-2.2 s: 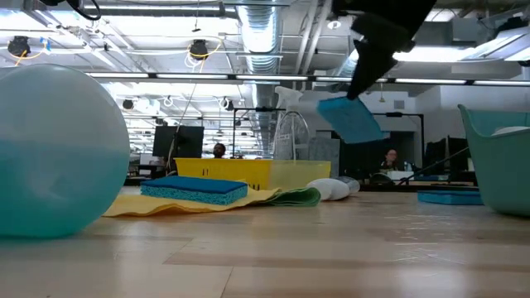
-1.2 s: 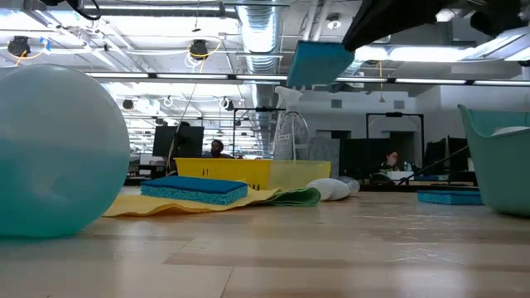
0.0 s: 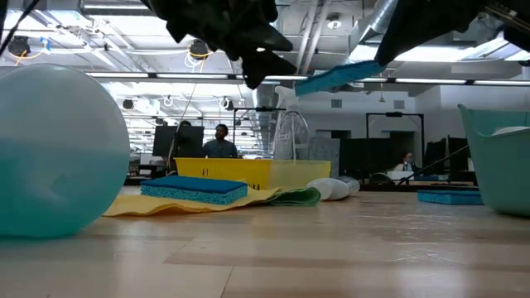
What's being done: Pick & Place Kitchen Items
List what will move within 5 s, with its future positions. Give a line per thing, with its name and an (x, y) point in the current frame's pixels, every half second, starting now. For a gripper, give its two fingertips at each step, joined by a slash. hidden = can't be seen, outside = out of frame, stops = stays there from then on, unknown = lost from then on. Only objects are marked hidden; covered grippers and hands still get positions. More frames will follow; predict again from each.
blue sponge: (340, 78) (324, 71) (314, 72) (311, 79) (309, 84) (302, 104) (277, 128) (235, 126) (229, 143) (230, 153) (229, 165)
robot's left gripper: (294, 72)/(290, 52) (298, 78)/(295, 57) (300, 75)/(296, 52) (295, 83)/(295, 76) (293, 82)/(293, 82) (287, 97)/(287, 97) (264, 121)/(264, 120) (216, 108)/(216, 108) (211, 132)/(211, 131) (211, 145)/(211, 145) (208, 158)/(209, 158)
robot's right gripper: (379, 60)/(379, 60) (361, 56)/(361, 56) (350, 64)/(350, 64) (344, 62)/(344, 62) (340, 62)/(340, 62) (335, 55)/(331, 49) (343, 45)/(340, 37) (347, 40)/(348, 34) (349, 36)/(352, 30) stops

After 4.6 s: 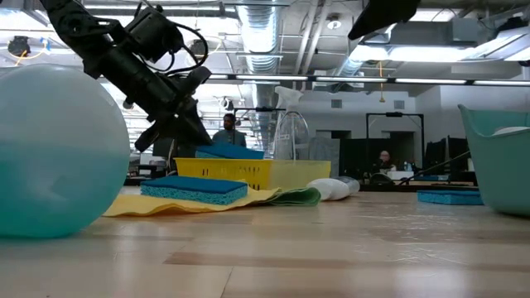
blue sponge: (229, 155) (229, 168) (229, 171) (229, 171) (229, 175) stops
robot's left gripper: (210, 146)/(210, 146) (208, 158)/(209, 158) (208, 158)/(209, 158) (205, 160)/(211, 155) (202, 162)/(213, 153) (211, 153)/(221, 144) (227, 108)/(233, 97) (227, 67)/(230, 57) (232, 30)/(234, 22) (227, 11)/(230, 3) (227, 12)/(230, 4)
robot's right gripper: (349, 38)/(353, 31) (349, 39)/(353, 32) (349, 39)/(352, 32) (349, 39)/(352, 32) (349, 39)/(352, 32) (349, 40)/(353, 33) (352, 50)/(354, 42) (351, 66)/(351, 62) (348, 85)/(339, 85) (325, 136)/(310, 129) (312, 168)/(300, 161)

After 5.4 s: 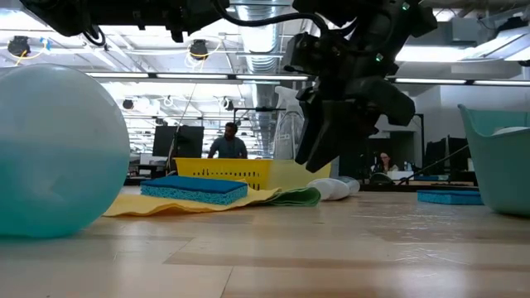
blue sponge: (194, 190) (194, 190) (194, 190) (195, 190) (200, 190) (203, 190) (209, 186) (216, 174) (222, 161) (243, 158) hidden
yellow cloth: (189, 200) (189, 200) (189, 200) (190, 200) (193, 200) (195, 200) (200, 197) (208, 187) (217, 175) (287, 131) (282, 156)
green cloth: (270, 197) (270, 198) (271, 199) (272, 199) (274, 198) (278, 194) (272, 183) (264, 166) (256, 149) (277, 114) (293, 80)
robot's right gripper: (308, 167)/(298, 161) (299, 173)/(290, 166) (303, 206)/(293, 198) (303, 203)/(299, 200) (305, 203)/(304, 202) (307, 190)/(307, 190) (302, 165)/(302, 165) (291, 111)/(291, 111) (286, 100)/(286, 100) (298, 40)/(298, 40) (313, 3)/(313, 3)

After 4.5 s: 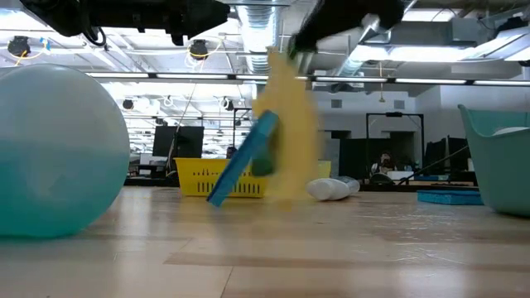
yellow cloth: (287, 131) (282, 156) (277, 181) (273, 201) stops
green cloth: (277, 114) (293, 80) (310, 46) (334, 16) (391, 7) (445, 5) (489, 25) (517, 38) hidden hidden hidden
robot's right gripper: (298, 40)/(298, 40) (313, 3)/(313, 3) outside outside outside outside outside outside outside outside outside

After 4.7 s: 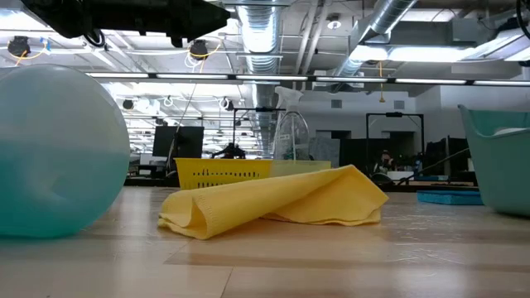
robot's right gripper: outside outside outside outside outside outside outside (383, 22)/(382, 24) (355, 110)/(358, 109) (388, 154)/(390, 151) (389, 152)/(392, 150)

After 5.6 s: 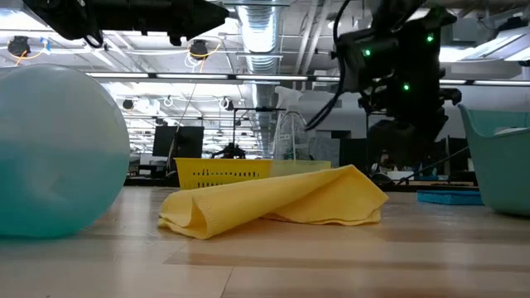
blue sponge: (452, 197) (452, 197) (452, 197) (452, 197) (452, 197) (452, 197) (453, 196) (456, 193) (456, 192) (456, 189) (431, 185)
robot's right gripper: (414, 165)/(417, 162) (417, 167)/(421, 164) (416, 167)/(419, 164) (417, 166)/(420, 163) (419, 182)/(422, 179) (417, 186)/(421, 183) (423, 190)/(426, 187) (428, 203)/(431, 200) (430, 208)/(434, 206) (431, 209)/(431, 208) (365, 193)/(365, 193)

